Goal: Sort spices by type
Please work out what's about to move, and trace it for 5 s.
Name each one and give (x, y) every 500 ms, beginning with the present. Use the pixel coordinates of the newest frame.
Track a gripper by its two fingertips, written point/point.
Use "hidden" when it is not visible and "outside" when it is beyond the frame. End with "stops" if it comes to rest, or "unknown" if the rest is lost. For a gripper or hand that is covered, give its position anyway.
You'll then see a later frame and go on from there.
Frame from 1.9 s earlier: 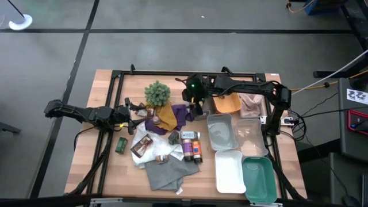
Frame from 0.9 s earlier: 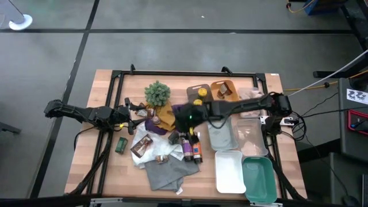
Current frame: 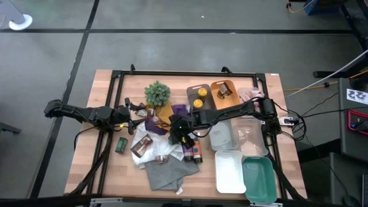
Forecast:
dark green spice box: (174, 137) (177, 135) (184, 132) (192, 128) (211, 123) (230, 124) hidden hidden hidden hidden (240, 131)
robot's right gripper: (175, 140)/(170, 131) (176, 139)/(173, 132) (179, 136)/(177, 132) (194, 131)/(192, 126) (214, 125)/(213, 120) (233, 127)/(235, 121) (244, 127)/(246, 123) (245, 127)/(247, 122) (243, 128)/(245, 124) (242, 130)/(245, 124) (245, 138)/(248, 132)

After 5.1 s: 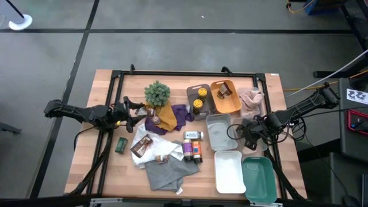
dark green spice box: (240, 131) (240, 131) (240, 131) (239, 131) (239, 132) (239, 132) (239, 132) (239, 132) (239, 132) (239, 132) (232, 133)
clear plastic tray: (250, 135) (250, 135) (250, 135) (250, 135) (250, 135) (250, 135) (250, 135) (250, 135) (250, 135) (250, 135) (241, 136)
robot's left gripper: (145, 106)/(147, 115) (143, 106)/(145, 114) (134, 126)/(137, 132) (121, 139)/(128, 143) (114, 148)/(123, 152) (116, 150)/(125, 154) (117, 151)/(126, 153) (118, 152)/(127, 153) (121, 150)/(128, 151) (124, 156)/(128, 157) (129, 155)/(133, 155)
robot's right gripper: (246, 139)/(248, 133) (246, 139)/(249, 133) (246, 140)/(249, 133) (243, 141)/(246, 134) (242, 141)/(244, 135) (242, 141)/(244, 135) (242, 140)/(244, 134) (241, 140)/(244, 134) (241, 139)/(244, 133) (241, 139)/(243, 133) (234, 141)/(235, 134)

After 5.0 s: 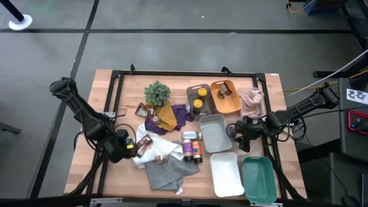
green spice box: hidden (144, 136) (156, 133) (172, 128) (185, 122) (187, 121) (187, 121) (187, 120) (187, 120) (197, 114) (222, 112)
white spice bottle: (192, 135) (186, 135) stops
robot's left gripper: (129, 155)/(133, 155) (141, 149)/(144, 150) (153, 144)/(156, 145) (175, 139)/(177, 138) (186, 134)/(188, 132) (189, 133)/(191, 131) (189, 133)/(191, 131) (189, 132)/(191, 130) (188, 132)/(190, 131) (187, 131)/(187, 132) (185, 131)/(186, 133)
robot's right gripper: (234, 141)/(235, 134) (235, 141)/(235, 134) (237, 137)/(239, 130) (230, 130)/(231, 122) (213, 134)/(211, 126) (196, 132)/(196, 125) (190, 126)/(191, 119) (189, 124)/(190, 120) (190, 122)/(191, 118) (200, 116)/(201, 111) (225, 117)/(227, 112)

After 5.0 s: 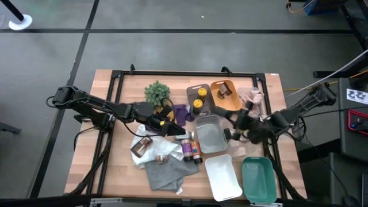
green spice box: (222, 112) (233, 122) (235, 124) (235, 125) (237, 127) (239, 129) (240, 131) (242, 132) stops
robot's left gripper: (185, 131)/(186, 133) (184, 130)/(185, 133) (184, 129)/(186, 132) (185, 129)/(186, 132) (185, 128)/(186, 131) (185, 128)/(186, 131) (185, 128)/(186, 131) (185, 128)/(186, 131) (184, 127)/(185, 132) (177, 120)/(178, 127) (177, 126)/(177, 133)
robot's right gripper: (225, 117)/(227, 112) (237, 129)/(239, 125) (238, 129)/(240, 125) (236, 131)/(238, 127) (236, 132)/(239, 127) (237, 134)/(240, 129) (237, 136)/(240, 130) (239, 136)/(243, 131) (244, 137)/(247, 131) (243, 136)/(246, 129) (241, 135)/(244, 128)

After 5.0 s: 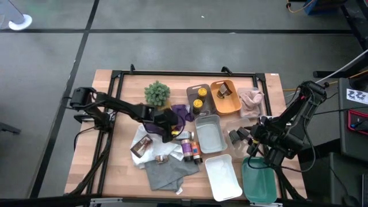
white spice bottle: (185, 135) (185, 135) (185, 135) (186, 135) (187, 131) (187, 128) (189, 127) stops
robot's left gripper: (177, 126)/(177, 133) (178, 131)/(178, 139) (178, 134)/(178, 141) (180, 134)/(180, 140) (180, 131)/(181, 137) (181, 126)/(181, 133) (184, 126)/(184, 133) stops
robot's right gripper: (241, 135)/(244, 128) (239, 134)/(243, 127) (239, 134)/(242, 128) (237, 134)/(240, 127) (236, 132)/(239, 125) (235, 129)/(238, 122) (230, 119)/(235, 114) (227, 120)/(232, 115) (217, 124)/(221, 118) (213, 131)/(216, 126) (207, 139)/(208, 133)

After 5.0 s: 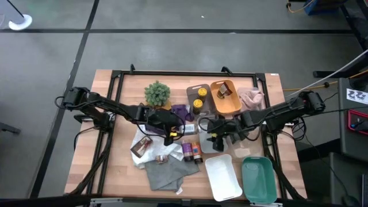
white spice bottle: (191, 129) (193, 128) (190, 126) (189, 125) (187, 124) (186, 124) (185, 125) (184, 125) (184, 125) (184, 125) (190, 124)
robot's right gripper: (207, 139)/(208, 133) (197, 134)/(198, 127) (193, 132)/(194, 125) (193, 131)/(194, 123) (191, 128)/(192, 121) (191, 127)/(192, 120) (191, 128)/(192, 120) (190, 135)/(190, 124) (185, 131)/(185, 119) (183, 131)/(184, 123) (193, 130)/(193, 122)

